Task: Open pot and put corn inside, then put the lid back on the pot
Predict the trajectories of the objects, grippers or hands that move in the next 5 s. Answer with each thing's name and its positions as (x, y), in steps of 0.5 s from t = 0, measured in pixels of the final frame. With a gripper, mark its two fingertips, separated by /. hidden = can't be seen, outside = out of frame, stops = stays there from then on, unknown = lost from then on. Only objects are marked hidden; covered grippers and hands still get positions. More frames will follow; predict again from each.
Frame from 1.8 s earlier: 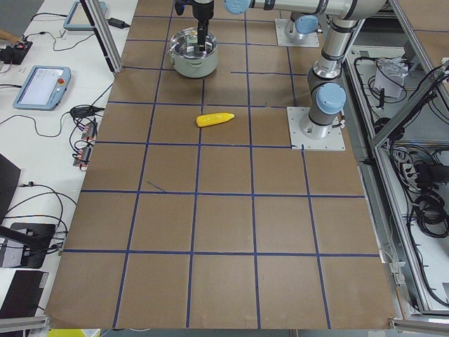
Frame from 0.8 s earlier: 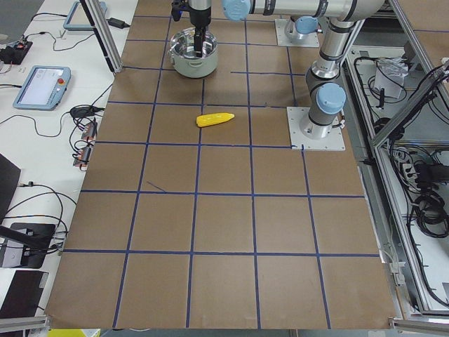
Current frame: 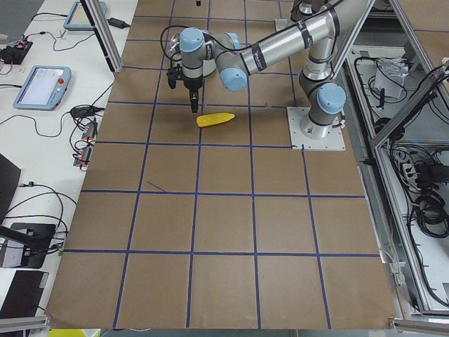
yellow corn cob: (214, 119) (214, 119) (214, 119) (214, 119) (214, 119) (214, 119) (214, 118) (212, 115) (208, 108) (203, 99) (202, 83)
robot's left gripper: (196, 113)/(194, 98) (204, 118)/(198, 104) (205, 115)/(199, 103) (207, 116)/(201, 103) (208, 120)/(203, 107) (209, 124)/(204, 111) (208, 125)/(204, 113) (206, 122)/(204, 116) (203, 117)/(201, 112) (194, 103)/(193, 99) (191, 87)/(190, 84)
robot's right gripper: (197, 9)/outside (192, 23)/(189, 14) (192, 25)/(190, 16) (191, 29)/(193, 20) (189, 38)/(190, 28) (188, 40)/(190, 30) (190, 41)/(191, 31) (191, 41)/(191, 32) (191, 40)/(191, 34) (191, 36)/(191, 31) (192, 7)/(192, 1)

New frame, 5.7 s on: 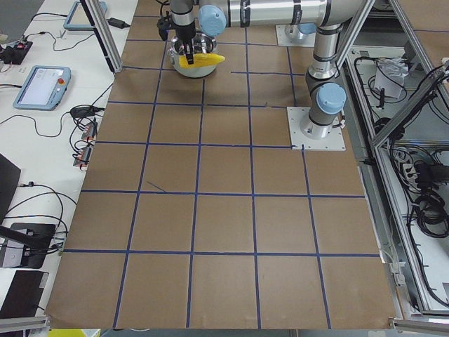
yellow corn cob: (201, 60) (198, 49) (195, 37) (193, 38) (194, 49) (194, 53) stops
glass pot lid: (200, 32) hidden hidden hidden hidden hidden (215, 15) (209, 25) (203, 32) (197, 38) (195, 40)
robot's left gripper: (191, 66)/(190, 63) (192, 40)/(191, 37) (186, 35)/(185, 32) (185, 38)/(182, 33) (185, 40)/(180, 30) (173, 52)/(170, 41) (178, 58)/(178, 45) (195, 61)/(195, 47) (194, 60)/(196, 45) (200, 54)/(202, 39) (206, 57)/(208, 42)
robot's right gripper: outside outside outside outside outside outside (213, 5)/outside (206, 22)/(205, 17) (200, 30)/(198, 25) (195, 36)/(193, 31) (191, 38)/(190, 32)

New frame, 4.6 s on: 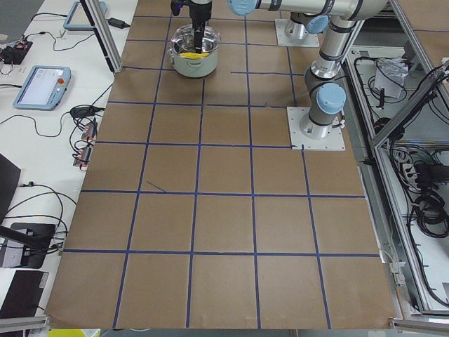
robot's left gripper: (201, 54)/(203, 39) (207, 57)/(209, 43) (210, 61)/(211, 46) (208, 62)/(210, 47) (208, 57)/(209, 41) (208, 56)/(209, 39) (209, 60)/(210, 45) stops
robot's right gripper: (194, 36)/(193, 31) (191, 38)/(189, 33) (190, 38)/(189, 33) (191, 39)/(189, 34) (191, 40)/(189, 35) (191, 40)/(189, 32) (190, 37)/(188, 27) (183, 18)/(181, 8) outside outside outside

